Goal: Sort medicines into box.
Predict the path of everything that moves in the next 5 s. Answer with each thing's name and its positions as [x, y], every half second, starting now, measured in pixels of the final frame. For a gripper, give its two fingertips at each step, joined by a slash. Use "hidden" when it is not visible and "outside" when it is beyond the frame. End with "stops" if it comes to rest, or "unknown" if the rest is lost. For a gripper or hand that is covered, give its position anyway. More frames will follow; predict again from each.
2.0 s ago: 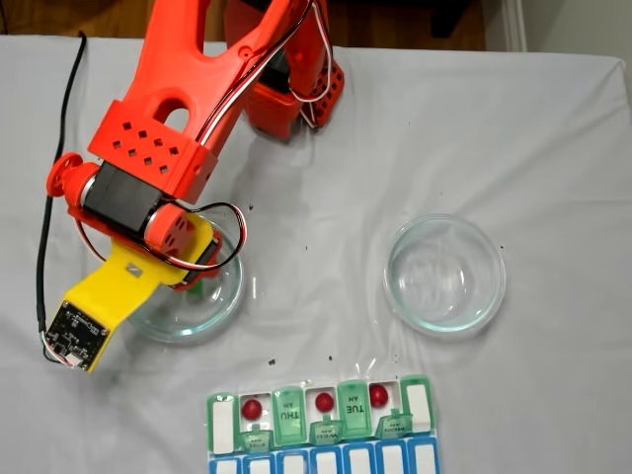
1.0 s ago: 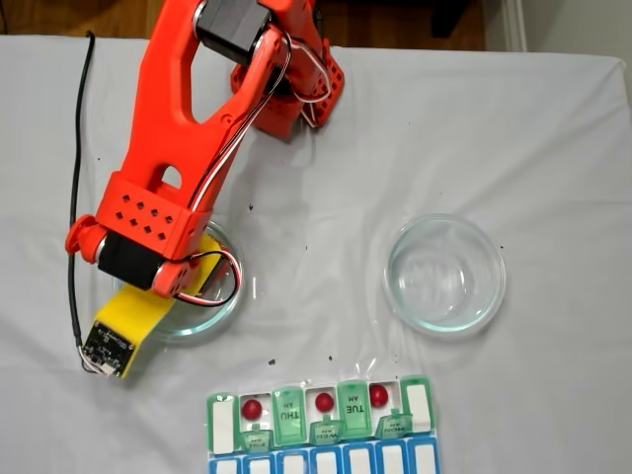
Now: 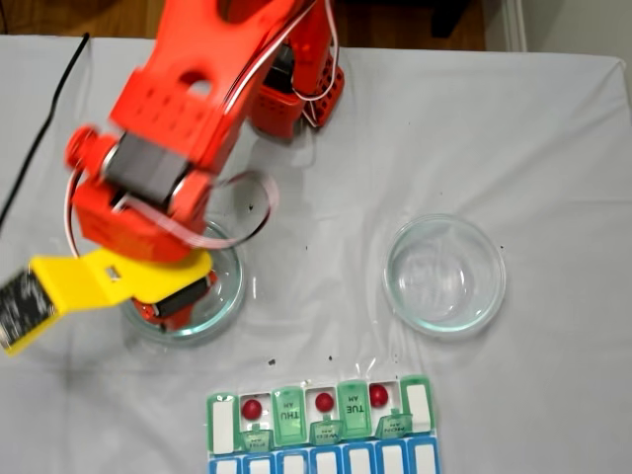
green pill: hidden [292, 359] [358, 369] [368, 380] [377, 391] [384, 400] [385, 404] [386, 408] stops
gripper: [162, 305]/[169, 315] [283, 364]/[289, 375] [357, 375]/[365, 385] [369, 381]/[376, 390] [381, 391]/[389, 399] [385, 405]/[393, 413] [373, 393]/[397, 419] [341, 359]/[342, 360] [241, 301]/[241, 301] [184, 310]/[184, 310] [158, 306]/[158, 306]

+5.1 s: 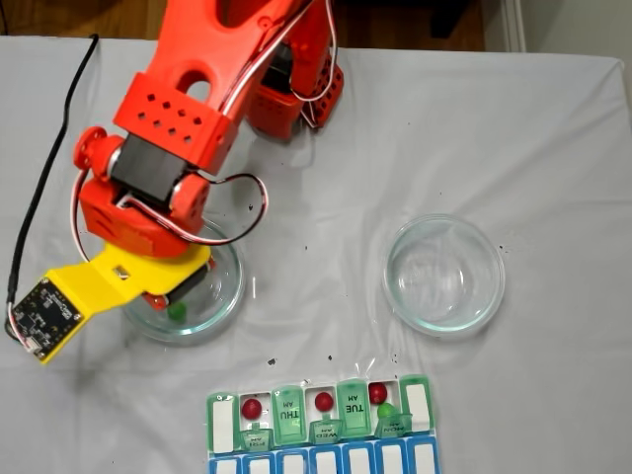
green pill: [177, 311] [177, 311] [179, 313] [179, 315] [174, 315] [177, 313] [201, 308] [267, 357] [322, 395] [327, 409] [317, 424]
gripper: [156, 301]/[156, 301] [170, 295]/[194, 308] [168, 309]/[193, 320] [166, 317]/[190, 327] [169, 319]/[192, 327] [176, 317]/[186, 320] [183, 309]/[193, 315] [271, 364]/[278, 372] [324, 397]/[330, 405] [325, 414]/[331, 422] [311, 405]/[326, 426]

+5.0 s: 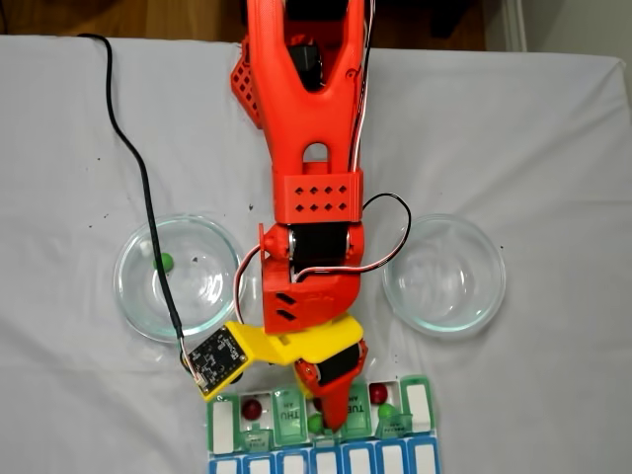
gripper: [311, 405]/[326, 426] [293, 375]/[295, 377] [202, 299]/[202, 299] [168, 266]/[168, 266] [196, 250]/[196, 252] [164, 269]/[165, 271] [162, 254]/[184, 280] [162, 260]/[190, 284] [141, 266]/[172, 291] [153, 253]/[184, 277] [149, 257]/[181, 282]

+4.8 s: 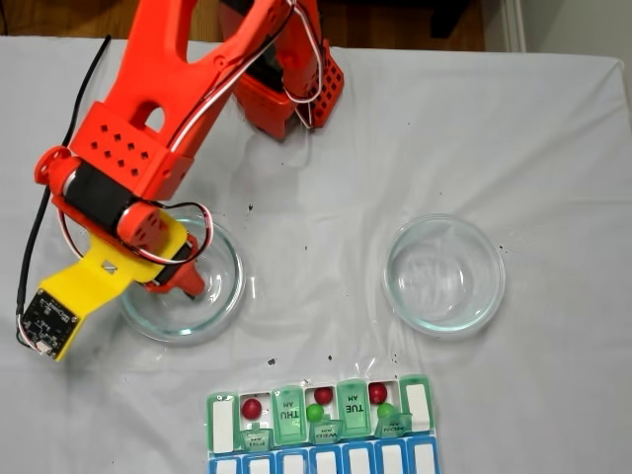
gripper: [150, 257]/[181, 282] [154, 255]/[185, 279] [176, 232]/[206, 253] [188, 222]/[209, 234] [189, 222]/[198, 228] [152, 273]/[159, 283] [210, 366]/[215, 377] [237, 388]/[240, 399] [236, 419]/[239, 430] [248, 406]/[252, 417] [250, 411]/[254, 421]

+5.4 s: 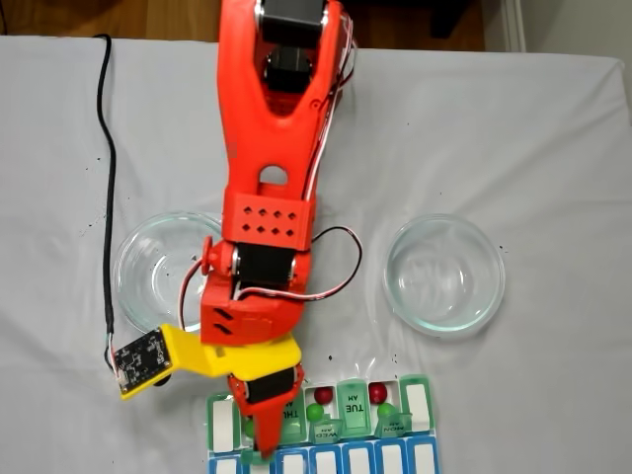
green MON lid: [394, 425] [394, 425] [394, 425] [394, 425] [394, 425] hidden [389, 409] stops
green FRI lid: [257, 455] [257, 441] stops
gripper: [250, 413]/[263, 447] [211, 401]/[211, 402] [302, 389]/[302, 389] [395, 424]/[395, 424] [412, 442]/[412, 442] [403, 449]/[403, 449] [388, 410]/[388, 410] [390, 376]/[390, 376] [386, 373]/[386, 373] [386, 381]/[386, 381] [362, 462]/[362, 462]

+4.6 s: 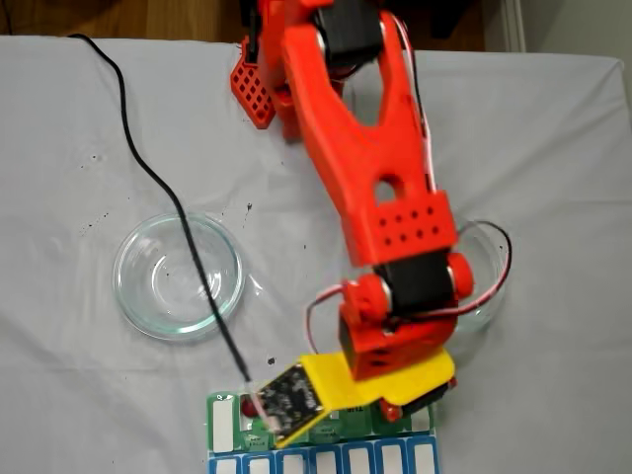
green WED lid: [327, 431] hidden hidden [324, 419] [322, 413] stops
green FRI lid: [257, 440] [257, 440] [257, 440] [257, 440] [257, 440] [257, 440] hidden hidden hidden [255, 419] [255, 419]
gripper: [386, 396]/[386, 396] [351, 461]/[351, 461] [326, 456]/[326, 456] [329, 440]/[329, 440] [324, 402]/[324, 402] [327, 395]/[327, 395] [263, 467]/[263, 467] [250, 456]/[250, 456] [250, 429]/[250, 429] [254, 395]/[254, 395] [254, 371]/[254, 371]

